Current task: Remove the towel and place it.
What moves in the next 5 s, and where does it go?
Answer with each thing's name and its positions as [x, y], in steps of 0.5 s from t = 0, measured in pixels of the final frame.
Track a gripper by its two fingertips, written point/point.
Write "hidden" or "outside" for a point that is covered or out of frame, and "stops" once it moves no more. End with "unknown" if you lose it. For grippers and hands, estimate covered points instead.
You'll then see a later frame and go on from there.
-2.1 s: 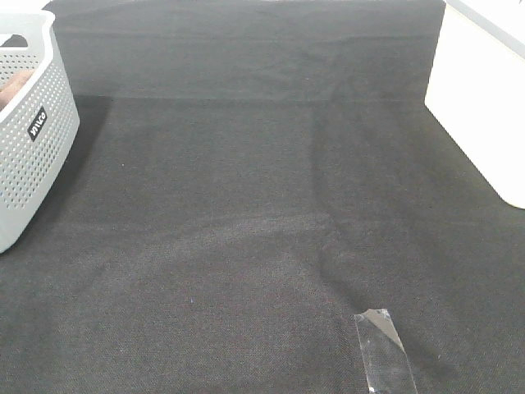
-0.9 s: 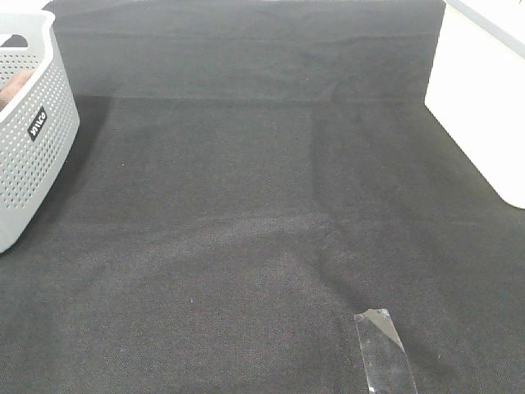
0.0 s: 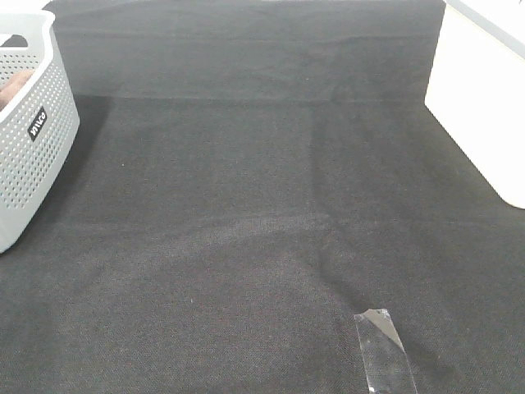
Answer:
brown towel: [13, 89] [13, 89] [13, 89] [13, 89] [13, 89] [13, 89] [13, 88] [13, 88] [14, 72] [15, 54] [39, 54]

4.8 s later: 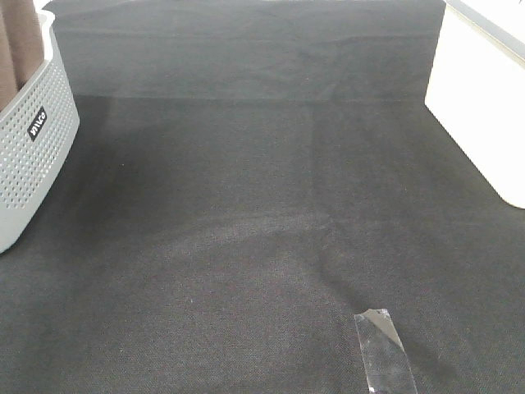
brown towel: [16, 48] [73, 63] [114, 74] [135, 74] [140, 74] [144, 74] [150, 79] [144, 77] [131, 70] [140, 68] [272, 90]
right gripper: outside outside [363, 57]/[392, 26] [291, 72]/[315, 39] [210, 91]/[234, 55] [191, 115]/[214, 81] [199, 121]/[210, 103] outside outside outside outside

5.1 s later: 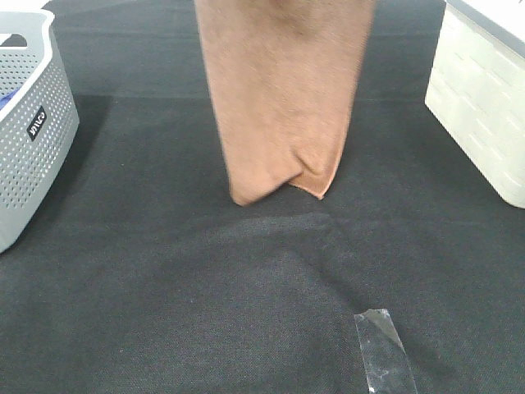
brown towel: [284, 87] [231, 71] [239, 61] [251, 59] [245, 55] [241, 61] [243, 68] [247, 65] [241, 68] [243, 68] [250, 83]

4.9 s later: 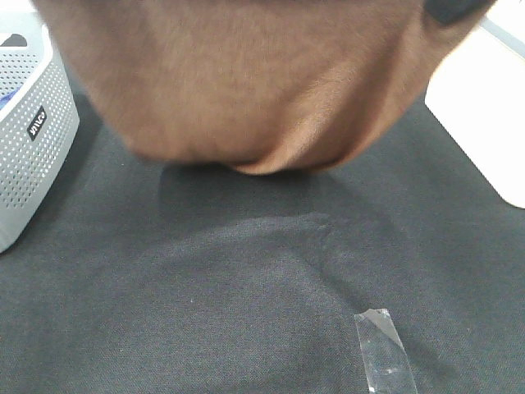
brown towel: [253, 77] [230, 125] [228, 192] [247, 239] [250, 260] [253, 282] [253, 289] stops
right gripper: [435, 16]/[430, 10] [459, 104]/[455, 95] [489, 200]/[486, 190] [504, 276]/[500, 267] outside outside outside outside outside outside outside

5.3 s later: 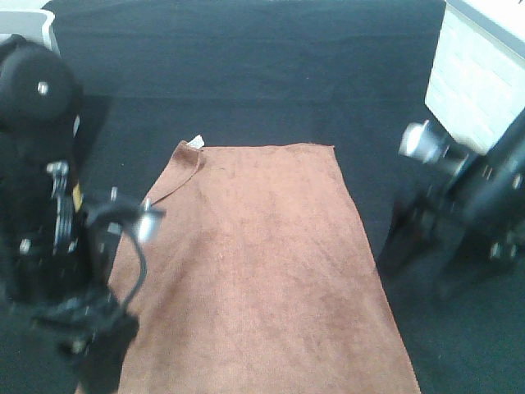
brown towel: [250, 287] [250, 287] [250, 287] [250, 287] [250, 287] [250, 287] [250, 287] [250, 287] [250, 287] [250, 278] [249, 269]
left gripper: [108, 392]/[85, 389] [138, 222]/[75, 206] [157, 166]/[102, 163] [165, 163]/[118, 168] [179, 170]/[135, 178] [201, 165]/[156, 172] [220, 156]/[177, 164] [207, 160]/[183, 163] [189, 166]/[180, 167] [187, 147]/[180, 148] [188, 125]/[181, 126]
right gripper: [382, 273]/[443, 292] [386, 162]/[439, 180] [366, 135]/[411, 149] [346, 140]/[384, 153] [333, 146]/[367, 158] [317, 143]/[352, 152] [307, 146]/[343, 152] [311, 148]/[338, 152] [319, 154]/[328, 153] [325, 141]/[331, 139] [330, 125]/[336, 123]

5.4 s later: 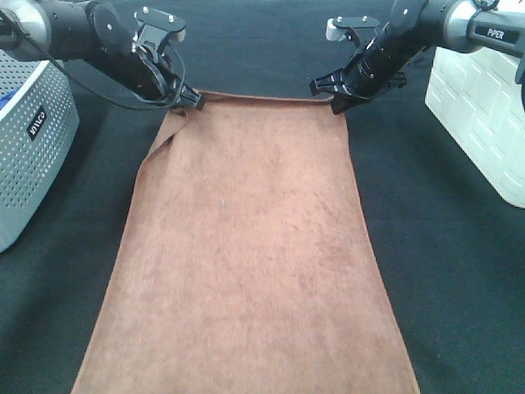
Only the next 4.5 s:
brown towel: [249, 262] [249, 253] [249, 248] [249, 252] [249, 257] [249, 259] stops
left gripper: [189, 108]/[182, 108] [192, 94]/[186, 95] [194, 89]/[188, 90] [197, 101]/[191, 102] [201, 114]/[195, 115] [202, 116]/[195, 117] [201, 115]/[195, 116] [198, 114]/[192, 115] stops
right gripper: [335, 112]/[340, 110] [335, 90]/[340, 89] [334, 75]/[340, 74] [334, 82]/[340, 82] [334, 91]/[340, 90] [332, 103]/[338, 102] [329, 104]/[336, 104] [328, 104]/[336, 105] [328, 107]/[336, 109] [327, 109]/[336, 112]

